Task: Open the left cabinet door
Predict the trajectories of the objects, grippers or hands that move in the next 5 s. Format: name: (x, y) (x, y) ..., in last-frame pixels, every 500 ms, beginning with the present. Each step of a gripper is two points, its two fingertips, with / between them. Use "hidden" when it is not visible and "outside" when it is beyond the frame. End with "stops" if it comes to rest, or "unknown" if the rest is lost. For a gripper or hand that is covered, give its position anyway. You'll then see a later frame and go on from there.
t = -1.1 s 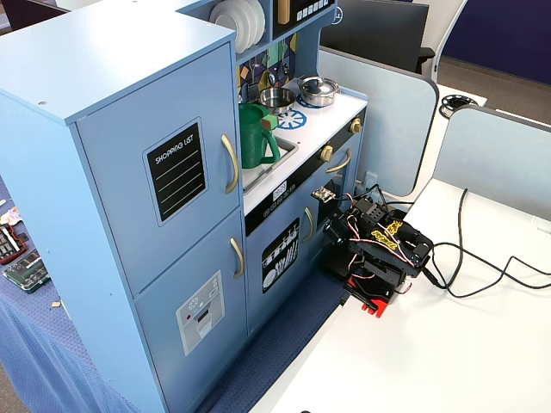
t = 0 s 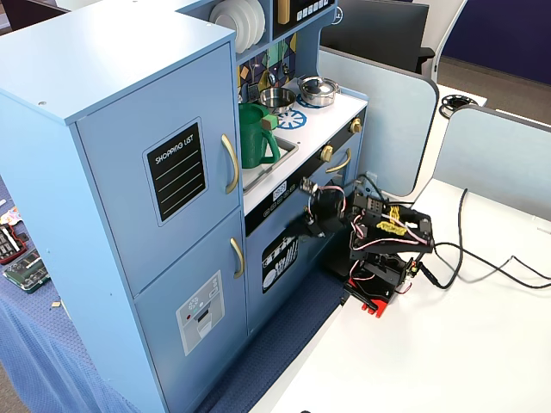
blue cabinet door with shopping list: (169, 163) (170, 164) (171, 165) (178, 169) (186, 173) (188, 177) (195, 187) (201, 194) stops
gripper: (290, 230)/(289, 230) (251, 184)/(251, 189) (236, 167)/(235, 177) (239, 191)/(240, 201) (264, 191)/(266, 200) (273, 167)/(271, 173) (255, 198)/(256, 203) (253, 200)/(253, 204) (307, 201)/(307, 201) (327, 239)/(326, 239) (328, 246)/(328, 246)

